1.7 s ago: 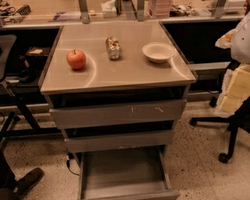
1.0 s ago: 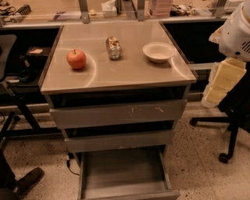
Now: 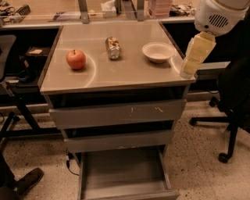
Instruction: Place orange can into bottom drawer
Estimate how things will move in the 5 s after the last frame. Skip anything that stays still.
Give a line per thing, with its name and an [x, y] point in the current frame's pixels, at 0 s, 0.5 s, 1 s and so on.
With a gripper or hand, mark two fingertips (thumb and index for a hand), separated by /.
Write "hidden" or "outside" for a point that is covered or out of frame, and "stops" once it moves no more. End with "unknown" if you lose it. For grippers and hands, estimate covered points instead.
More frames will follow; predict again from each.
robot gripper with yellow fingers: [184, 75]/[192, 19] [172, 69]/[184, 15] [157, 56]/[172, 9] [147, 44]/[163, 2] [146, 42]/[162, 1] [135, 39]/[150, 3] [130, 38]/[145, 4] [125, 40]/[140, 8] [115, 42]/[132, 15] [110, 44]/[127, 19] [108, 46]/[125, 22]

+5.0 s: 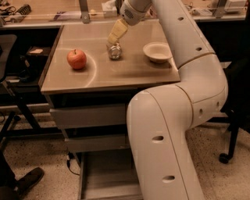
robot gripper with yellow fingers: [108, 46]/[125, 22] [105, 48]/[123, 27] [103, 49]/[121, 28] [101, 49]/[120, 28] [97, 48]/[115, 28] [97, 51]/[116, 31] [98, 54]/[117, 35] [96, 55]/[116, 36] [94, 55]/[114, 37] [90, 58]/[113, 39] [89, 59]/[113, 40]
human hand: outside outside outside outside outside outside [0, 89]/[7, 91] [0, 85]/[6, 88] [0, 83]/[9, 86] [0, 73]/[9, 76] [0, 69]/[12, 71]

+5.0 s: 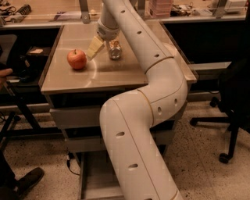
orange can: [114, 48] [114, 48] [114, 48] [114, 48] [114, 48] [111, 50] [107, 52] [105, 51] [103, 50] [105, 42] [110, 37]
robot gripper with yellow fingers: [89, 59]/[113, 40] [91, 59]/[116, 40] [92, 59]/[118, 40] [93, 60]/[120, 41] [93, 62]/[120, 43] [97, 62]/[116, 46] [102, 62]/[113, 49] [102, 61]/[109, 51] [100, 58]/[107, 49] [103, 51]/[110, 41] [107, 46]/[114, 36]
human hand: [0, 69]/[12, 71] [0, 68]/[14, 70] [1, 68]/[16, 70] [2, 70]/[19, 72] [3, 72]/[21, 74] [2, 80]/[11, 82] [0, 87]/[2, 91] outside outside outside outside

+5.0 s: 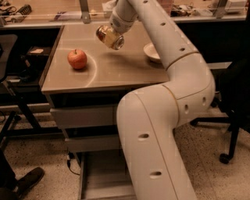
orange can: [110, 37] [111, 27] [113, 24] [115, 26] [118, 37] [119, 50] [119, 58] [118, 73] [117, 94] [116, 105] [116, 118]
robot gripper with yellow fingers: [107, 46]/[114, 36] [108, 37]/[115, 26] [110, 35]/[117, 23] [112, 37]/[120, 25] [114, 48]/[122, 36] [114, 62]/[123, 48] [113, 70]/[122, 56] [111, 85]/[121, 71] [110, 106]/[120, 92] [110, 116]/[120, 103] [109, 129]/[119, 116]

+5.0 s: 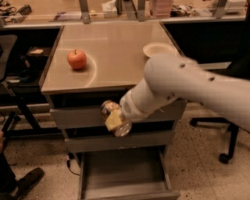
orange can: [116, 118] [116, 143] [116, 153] [118, 155] [119, 157] [117, 160] [112, 167] [113, 173] [113, 176] [115, 175] [118, 175]
robot gripper with yellow fingers: [109, 129]/[119, 116] [108, 152]/[118, 141] [109, 160]/[119, 151] [110, 162]/[120, 153] [112, 164]/[121, 156] [110, 166]/[119, 159] [106, 173]/[116, 166] [107, 177]/[116, 171] [107, 180]/[116, 175] [109, 179]/[118, 175] [112, 176]/[120, 175]
human hand: [1, 132]/[4, 138] outside outside outside outside outside [0, 145]/[5, 147] [1, 146]/[7, 146] outside outside [0, 146]/[2, 147]

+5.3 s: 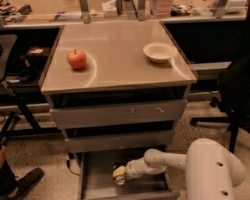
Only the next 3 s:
orange can: [118, 174] [119, 175] [119, 177] [119, 178] [119, 178] [118, 180] [115, 186]
robot gripper with yellow fingers: [113, 176]/[121, 175] [114, 177]/[122, 176] [114, 178]/[121, 177] [115, 179]/[122, 179] [115, 179]/[122, 179] [113, 177]/[123, 180] [109, 173]/[126, 184]
human hand: [0, 147]/[5, 147] [0, 151]/[7, 150] stops

